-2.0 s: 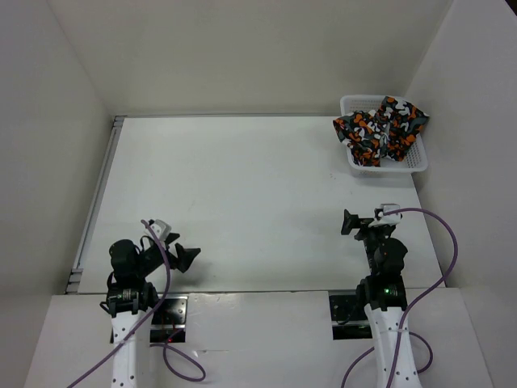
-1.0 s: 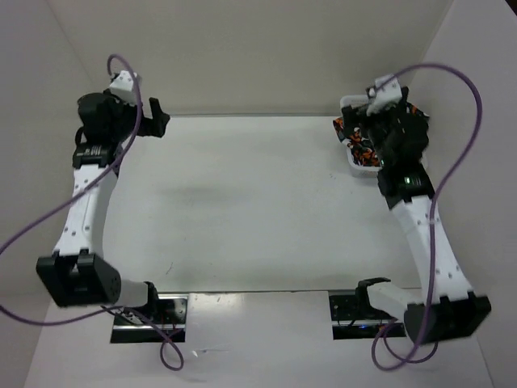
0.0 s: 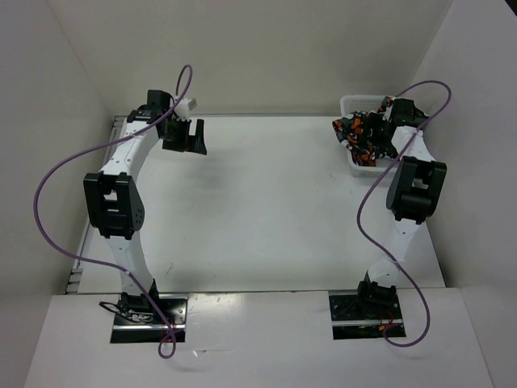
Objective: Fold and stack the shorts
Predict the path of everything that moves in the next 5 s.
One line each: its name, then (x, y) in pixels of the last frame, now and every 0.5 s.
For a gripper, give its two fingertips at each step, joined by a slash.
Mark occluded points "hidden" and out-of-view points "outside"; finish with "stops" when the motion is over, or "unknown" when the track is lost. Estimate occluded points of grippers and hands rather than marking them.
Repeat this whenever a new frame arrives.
orange camouflage shorts: (378, 133) (378, 131) (376, 118) (344, 76) (254, 109) (224, 176) (224, 176) (223, 175) (221, 177) (219, 179) (227, 183)
robot's left gripper: (185, 151)/(206, 153) (185, 151)/(206, 153) (181, 140)/(203, 143) (179, 130)/(202, 134) (139, 111)/(166, 113) (175, 179)/(199, 184) (164, 193)/(189, 198) (145, 174)/(170, 176) (166, 174)/(167, 174) (153, 94)/(168, 95) (148, 154)/(174, 155)
robot's right gripper: (360, 142)/(379, 149) (367, 141)/(367, 141) (398, 84)/(398, 84) outside (289, 28)/(292, 28) (283, 153)/(305, 155) (284, 154)/(307, 156) (287, 153)/(303, 155) (290, 161)/(290, 161) (304, 195)/(304, 195) (302, 201)/(302, 201)

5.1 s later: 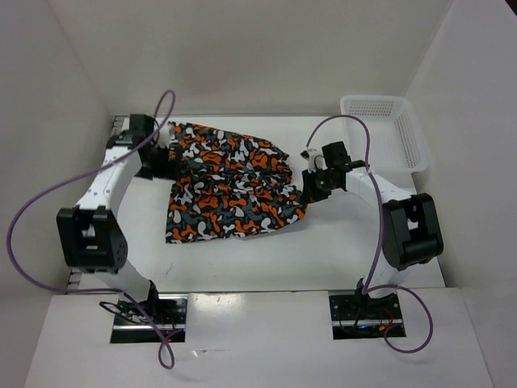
orange camouflage shorts: (229, 184) (229, 184) (230, 184) (206, 99) (227, 125) (242, 173) (249, 175) (256, 167) (258, 171) stops
robot's left gripper: (154, 178)/(179, 180) (162, 228)/(186, 227) (183, 237)/(183, 237) (113, 67)/(113, 67) (147, 163)/(147, 163) (150, 198)/(150, 198) (208, 91)/(208, 91) (239, 99)/(239, 99) (236, 98)/(257, 106) (190, 117)/(212, 121) (206, 146)/(224, 150)
robot's right gripper: (301, 203)/(301, 203) (302, 201)/(302, 201) (301, 198)/(301, 198) (288, 69)/(288, 69) (303, 179)/(303, 179) (297, 208)/(297, 208) (310, 190)/(310, 190) (319, 190)/(319, 190) (331, 186)/(350, 199) (303, 196)/(325, 205) (299, 203)/(320, 217)

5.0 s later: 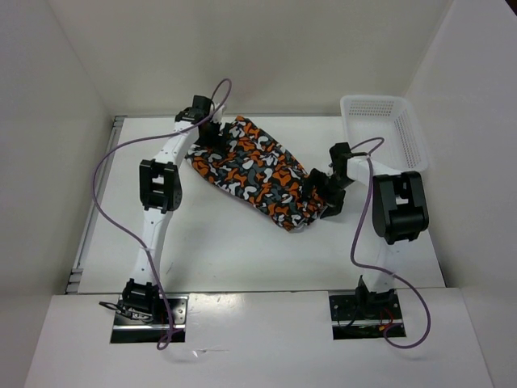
orange camouflage shorts: (258, 171) (254, 167) (261, 183) (254, 187) (249, 184) (249, 184) (245, 182) (235, 176) (234, 175) (244, 174) (260, 168)
robot's left gripper: (206, 146)/(224, 150) (212, 154)/(212, 154) (201, 179)/(211, 181) (197, 143)/(217, 148) (201, 145)/(220, 149) (218, 156)/(222, 157) (202, 130)/(202, 130) (180, 140)/(198, 142) (201, 143)/(221, 148) (215, 161)/(230, 166) (255, 161)/(267, 167)
robot's right gripper: (299, 203)/(320, 217) (305, 195)/(306, 195) (323, 181)/(324, 181) (313, 179)/(314, 179) (305, 181)/(325, 181) (305, 195)/(326, 196) (302, 191)/(323, 192) (298, 186)/(319, 189) (296, 181)/(299, 181) (301, 173)/(301, 173) (287, 132)/(287, 132)

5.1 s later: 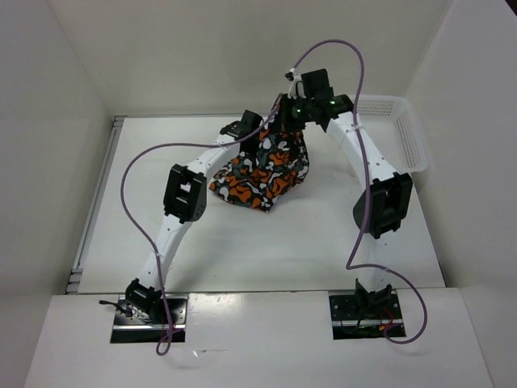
orange camouflage shorts: (263, 167) (261, 171) (256, 172) (255, 174) (258, 179) (257, 177) (255, 177) stops
robot's left gripper: (266, 165)/(278, 171) (256, 163)/(268, 169) (213, 145)/(230, 148) (225, 179)/(227, 179) (231, 186)/(233, 186) (224, 183)/(232, 183) (192, 146)/(208, 147) (209, 161)/(225, 162) (225, 166)/(228, 166) (233, 160)/(234, 161) (250, 142)/(253, 143)
robot's right gripper: (271, 131)/(271, 131) (259, 143)/(259, 143) (259, 151)/(259, 151) (240, 153)/(240, 153) (210, 162)/(227, 159) (237, 146)/(247, 143) (261, 182)/(266, 182) (241, 176)/(252, 175) (247, 183)/(255, 182) (253, 185)/(254, 185) (245, 174)/(245, 174)

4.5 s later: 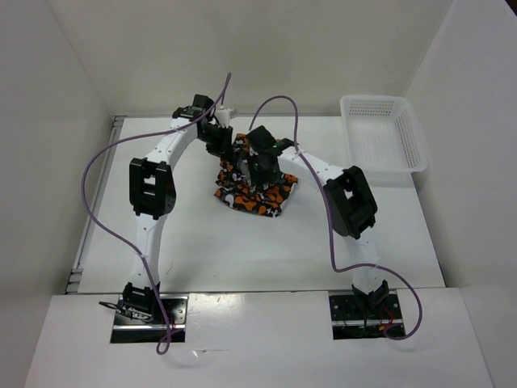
orange camouflage shorts: (254, 179) (256, 181) (259, 179) (260, 178) (260, 178) (260, 177) (260, 174) (259, 169) stops
robot's left gripper: (233, 160)/(234, 160) (250, 142)/(253, 143) (248, 148)/(261, 152) (212, 106)/(230, 111) (231, 172)/(248, 176) (225, 167)/(240, 173) (234, 172)/(234, 172) (222, 143)/(238, 149) (212, 174)/(227, 176) (223, 184)/(229, 186) (226, 189)/(226, 189)
robot's right gripper: (253, 185)/(254, 185) (245, 174)/(245, 174) (227, 174)/(242, 169) (254, 136)/(272, 131) (266, 155)/(283, 150) (269, 160)/(272, 159) (272, 157)/(272, 157) (281, 151)/(281, 151) (273, 148)/(288, 144) (267, 150)/(281, 146) (275, 150)/(275, 150)

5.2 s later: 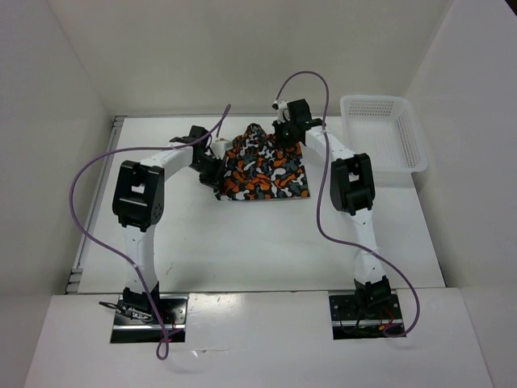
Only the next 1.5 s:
robot's left gripper: (224, 191)/(224, 191) (217, 193)/(227, 194) (192, 161)/(212, 164) (138, 168)/(163, 167)
robot's right gripper: (276, 147)/(276, 147) (269, 148)/(288, 142) (289, 136)/(311, 127) (344, 167)/(371, 157)

